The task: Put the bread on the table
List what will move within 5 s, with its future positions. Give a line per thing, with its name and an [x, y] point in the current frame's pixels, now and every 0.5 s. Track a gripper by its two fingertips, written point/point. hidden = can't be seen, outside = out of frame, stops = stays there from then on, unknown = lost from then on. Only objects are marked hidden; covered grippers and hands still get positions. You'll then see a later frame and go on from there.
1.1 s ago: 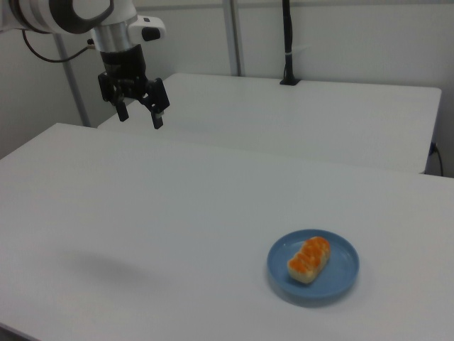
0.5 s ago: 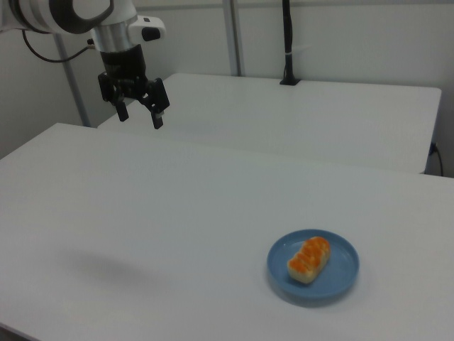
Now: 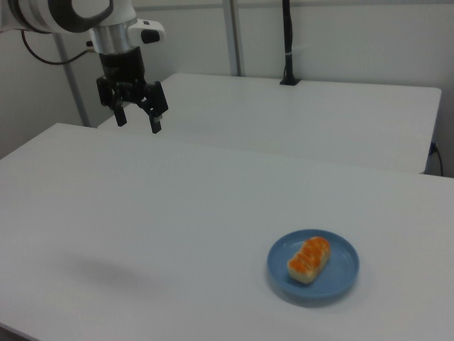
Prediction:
orange-topped bread roll: [309, 260] [309, 260] [309, 260] [309, 260] [309, 260] [311, 258] [306, 251] [261, 217] [224, 193] [224, 205] [224, 205]
gripper: [158, 132]/[127, 126] [181, 136]/[149, 132] [262, 165]/[222, 164] [318, 208]/[278, 205] [333, 250]/[299, 237] [329, 264]/[303, 253] [322, 251]/[310, 245] [259, 191]/[246, 186] [232, 191]/[219, 188] [231, 198]/[205, 192] [232, 195]/[204, 187]

